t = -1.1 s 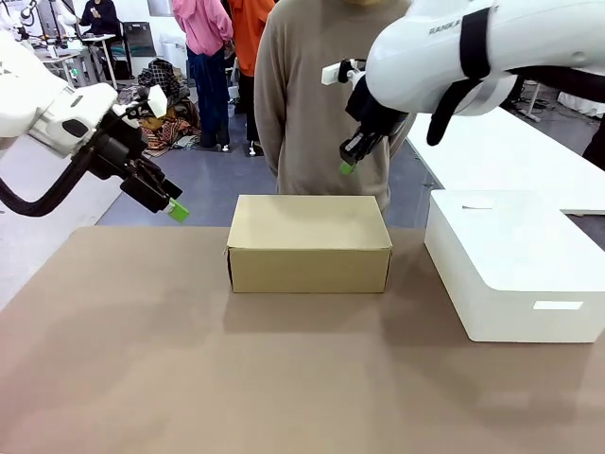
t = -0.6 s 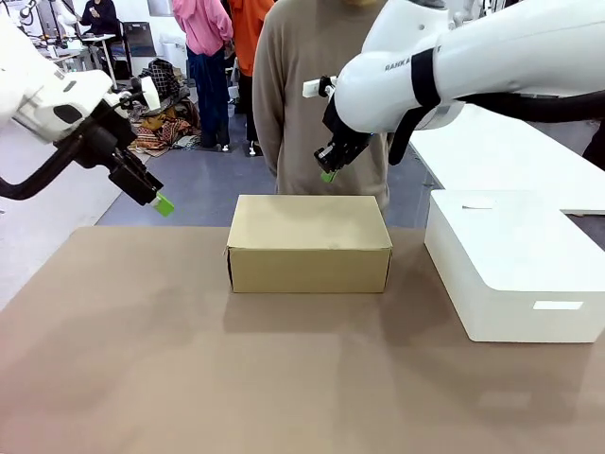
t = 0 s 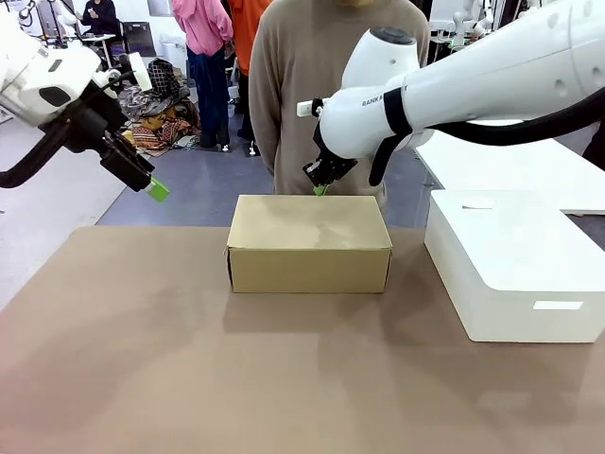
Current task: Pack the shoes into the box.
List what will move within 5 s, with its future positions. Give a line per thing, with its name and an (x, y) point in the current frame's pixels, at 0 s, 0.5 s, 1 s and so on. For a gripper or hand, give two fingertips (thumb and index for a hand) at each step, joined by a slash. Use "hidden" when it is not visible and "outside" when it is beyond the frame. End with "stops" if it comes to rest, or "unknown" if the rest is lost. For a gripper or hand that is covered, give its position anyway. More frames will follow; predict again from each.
brown cardboard shoe box: (309, 244) (309, 244) (309, 244) (309, 244) (309, 244) (309, 244) (309, 243) (330, 197) (403, 129) hidden hidden
hand on the left: outside outside outside outside outside (205, 173)/(203, 189) (230, 193)/(220, 216) (262, 160)/(252, 194) (343, 106)/(355, 137) (376, 119)/(393, 141) (356, 171)/(360, 187)
hand on the right: outside outside outside outside outside (393, 187)/(398, 202) (374, 199)/(392, 221) (378, 162)/(403, 189) outside outside outside
robot's right gripper: (318, 192)/(318, 193) (313, 209)/(312, 209) (311, 206)/(311, 206) (315, 194)/(315, 194) (340, 202)/(339, 202) (388, 222)/(382, 226) (434, 237)/(415, 258) (448, 241)/(422, 274) stops

